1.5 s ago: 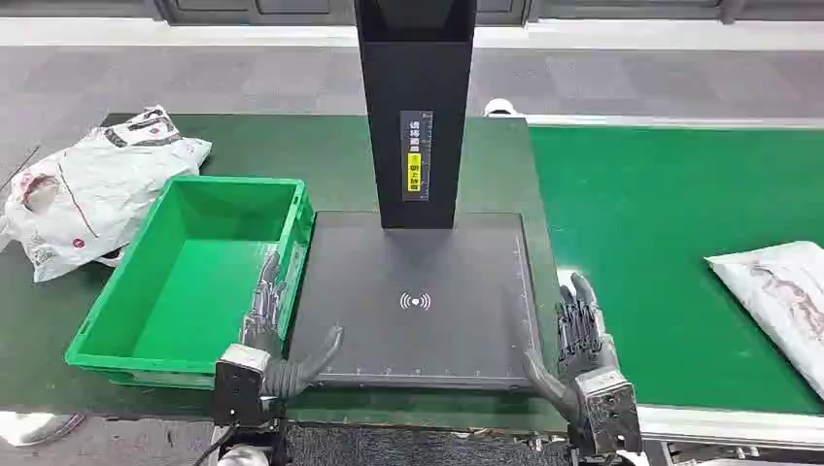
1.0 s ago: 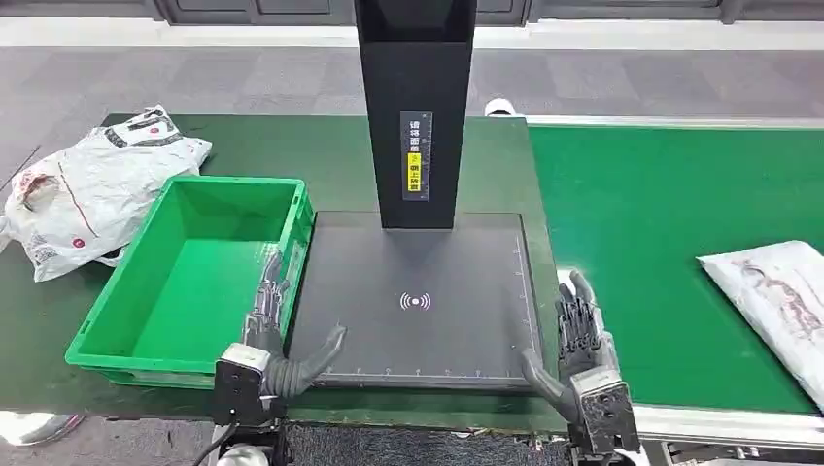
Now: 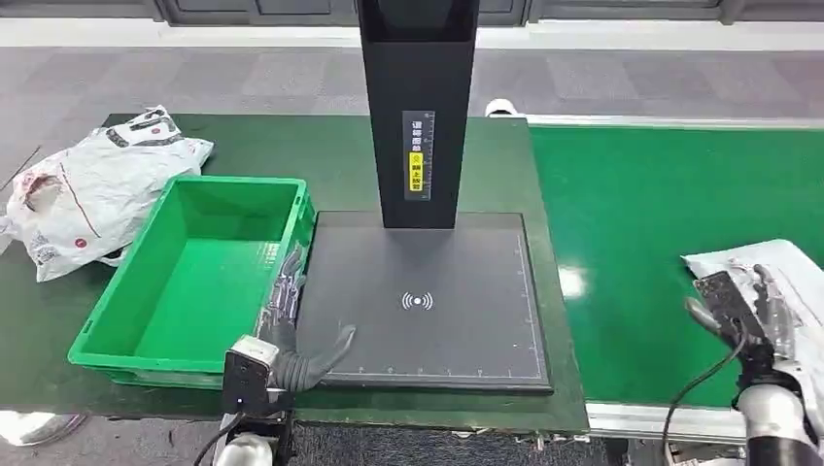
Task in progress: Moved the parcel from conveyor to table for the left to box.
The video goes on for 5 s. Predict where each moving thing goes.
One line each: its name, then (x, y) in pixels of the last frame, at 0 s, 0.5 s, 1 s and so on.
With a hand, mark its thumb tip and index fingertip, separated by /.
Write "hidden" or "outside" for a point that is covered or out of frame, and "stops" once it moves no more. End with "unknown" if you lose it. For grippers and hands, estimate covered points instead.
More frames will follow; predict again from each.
white plastic parcel: (778, 318) (772, 320) (767, 321) (762, 323) (756, 323) (750, 324) (743, 324) (734, 323) (724, 323) (713, 322) (702, 323)
left robot hand: (352, 328)/(297, 248) (352, 326)/(299, 247) (352, 324)/(301, 246) (353, 322)/(303, 245) (355, 319)/(305, 242) (358, 320)/(307, 243) (356, 320)/(307, 241) (358, 316)/(308, 239) (358, 312)/(308, 238) stops
right robot hand: (690, 303)/(754, 269) (690, 312)/(742, 274) (689, 321)/(730, 278) (689, 330)/(717, 283) (711, 335)/(745, 288) (730, 357)/(766, 315) (716, 383)/(737, 339) (703, 392)/(729, 350) (695, 388)/(721, 350) (694, 370)/(719, 347) (693, 366)/(715, 347)

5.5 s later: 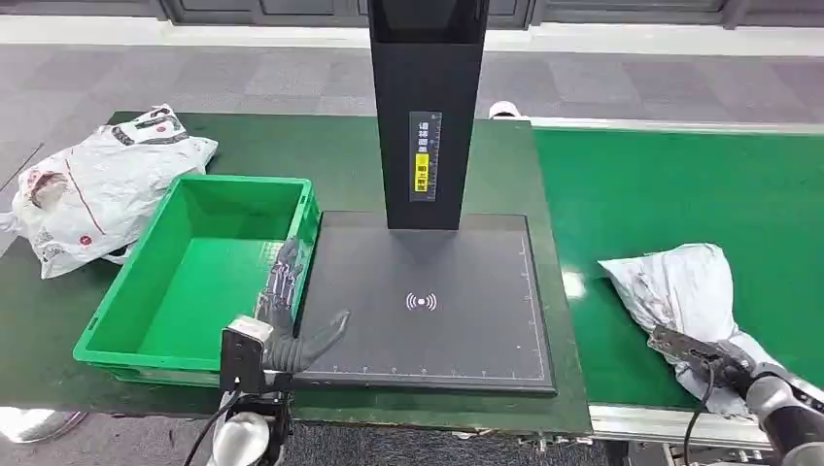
white plastic parcel: (691, 321) (693, 284) (615, 256) (532, 232) (452, 188) (447, 212) (446, 224) (443, 228) stops
white plastic parcel: hidden hidden (821, 266) (819, 268) (816, 269) (814, 273) (810, 277) (807, 282) (805, 286) (800, 291) (798, 295)
left robot hand: (346, 312)/(294, 238) (333, 314)/(273, 242) (333, 317)/(272, 248) (341, 319)/(281, 252) (352, 321)/(294, 252) (354, 322)/(297, 252) (357, 323)/(302, 250) (360, 324)/(304, 250) (362, 324)/(306, 251) (361, 323)/(303, 252) (343, 319)/(283, 253)
right robot hand: (688, 358)/(709, 342) (691, 270)/(703, 251) (658, 216)/(675, 203) (575, 191)/(594, 169) (491, 136)/(506, 117) (456, 171)/(476, 151) (458, 186)/(477, 168) (449, 201)/(462, 174) (437, 216)/(442, 178) (398, 256)/(393, 203) (370, 288)/(363, 226)

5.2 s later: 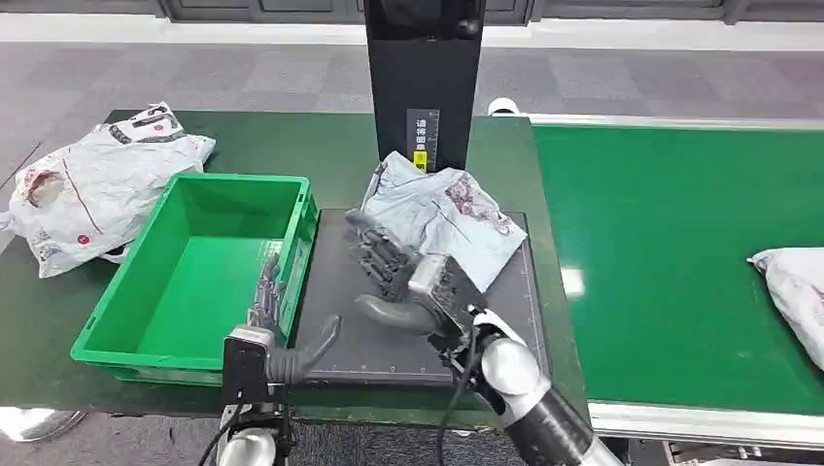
white plastic parcel: (797, 297) (793, 303) (791, 308) (787, 313) (783, 317) (779, 321) (775, 324) (770, 327) (765, 330) (758, 331) (753, 332)
left robot hand: (336, 317)/(274, 254) (313, 323)/(246, 263) (357, 322)/(309, 243) (434, 296)/(453, 223) (434, 296)/(462, 236) (431, 286)/(456, 231) (432, 281)/(453, 235) (435, 282)/(455, 252) (433, 278)/(449, 257) (430, 275)/(447, 254) (421, 266)/(435, 239)
right robot hand: (359, 301)/(352, 236) (614, 346)/(603, 252) (591, 335)/(588, 273) (545, 330)/(543, 284) (536, 332)/(533, 275) (534, 331)/(529, 277) (532, 324)/(525, 271) (530, 310)/(520, 255) (523, 301)/(514, 255) (523, 295)/(512, 250) (518, 300)/(509, 254)

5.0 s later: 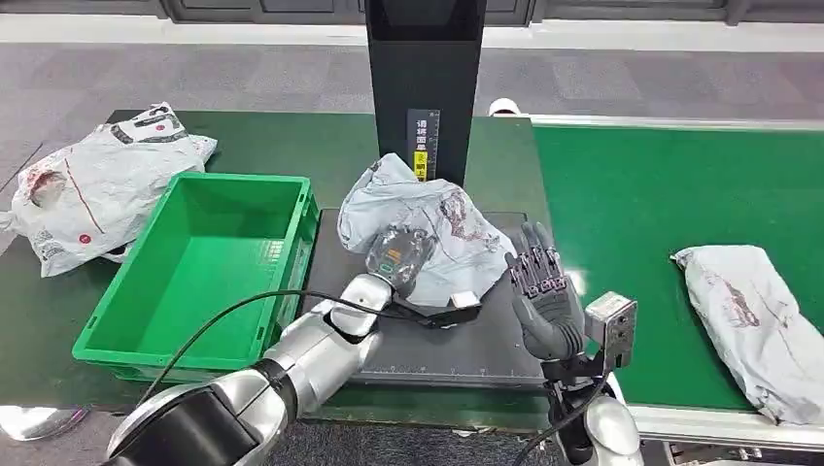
white plastic parcel: (426, 237) (426, 237) (426, 237) (426, 236) (426, 236) (425, 235) (424, 234) (417, 229) (406, 226) (395, 222) (388, 221)
white plastic parcel: (753, 332) (745, 332) (738, 332) (731, 332) (725, 332) (716, 332) (706, 332) (698, 332) (690, 331) (682, 330) (674, 330)
left robot hand: (421, 266)/(435, 239) (433, 240)/(450, 195) (451, 269)/(485, 209) (462, 294)/(501, 243) (470, 315)/(513, 279) (471, 321)/(510, 299) (467, 317)/(497, 308) (458, 300)/(484, 281) (440, 276)/(460, 250) (424, 258)/(440, 228) (420, 261)/(433, 240)
right robot hand: (518, 300)/(509, 254) (519, 321)/(512, 272) (521, 322)/(513, 271) (523, 321)/(514, 270) (525, 321)/(515, 269) (523, 308)/(512, 260) (520, 287)/(506, 245) (521, 287)/(509, 246) (521, 288)/(507, 249) stops

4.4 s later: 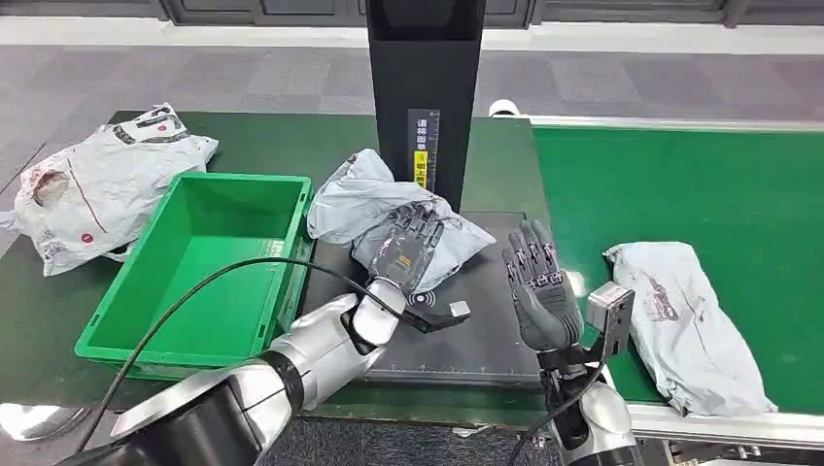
white plastic parcel: (397, 223) (389, 221) (382, 221) (375, 219) (328, 145) (238, 85) (136, 66) (161, 160) (184, 201) stops
white plastic parcel: (684, 330) (676, 330) (668, 329) (657, 327) (647, 325) (637, 324) (628, 323) (618, 322) (610, 322) stops
white parcel with large red print: hidden hidden hidden (821, 257) (819, 261) (815, 267) (812, 273) (807, 281) (805, 288) (801, 296) (798, 303)
left robot hand: (425, 257)/(442, 225) (421, 261)/(434, 237) (418, 264)/(431, 247) (407, 244)/(418, 220) (326, 165)/(312, 127) (224, 106)/(177, 54) (136, 80)/(59, 14) (169, 149)/(146, 111) (206, 187)/(198, 156) stops
right robot hand: (520, 290)/(506, 251) (521, 290)/(504, 251) (521, 292)/(502, 252) (519, 300)/(501, 259) (521, 312)/(505, 270) (527, 327)/(510, 282) (533, 341)/(514, 295) (545, 354)/(525, 301) (552, 351)/(533, 296) stops

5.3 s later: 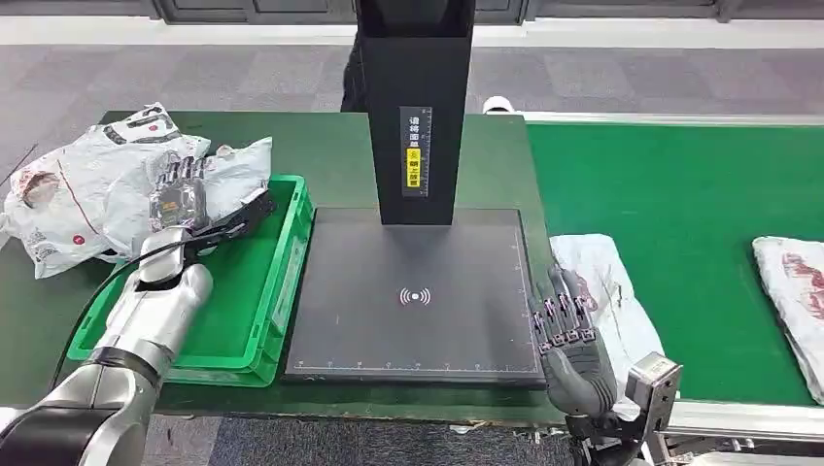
white plastic parcel: (184, 201) (181, 221) (178, 241) stops
white plastic parcel: (604, 322) (603, 322) (603, 322) (603, 322) (603, 322) (603, 322) (601, 322) (598, 323) (602, 328) (592, 310) (571, 253)
white parcel with large red print: (796, 306) (792, 310) (789, 313) (785, 316) (782, 318) (778, 319) (772, 319) (764, 320) (761, 322) (756, 323) (748, 323)
left robot hand: (209, 188)/(203, 160) (216, 179)/(205, 149) (223, 170)/(207, 139) (231, 174)/(217, 131) (281, 235)/(273, 176) (317, 266)/(314, 201) (331, 273)/(329, 206) (335, 270)/(334, 204) (332, 264)/(327, 201) (313, 267)/(306, 208) (290, 280)/(278, 224)
right robot hand: (552, 351)/(533, 296) (563, 346)/(546, 297) (575, 340)/(559, 297) (569, 326)/(570, 285) (619, 285)/(634, 231) (609, 292)/(625, 247) (588, 329)/(594, 287) (581, 339)/(584, 300) (584, 335)/(585, 303) (582, 310)/(580, 282) (593, 246)/(600, 221)

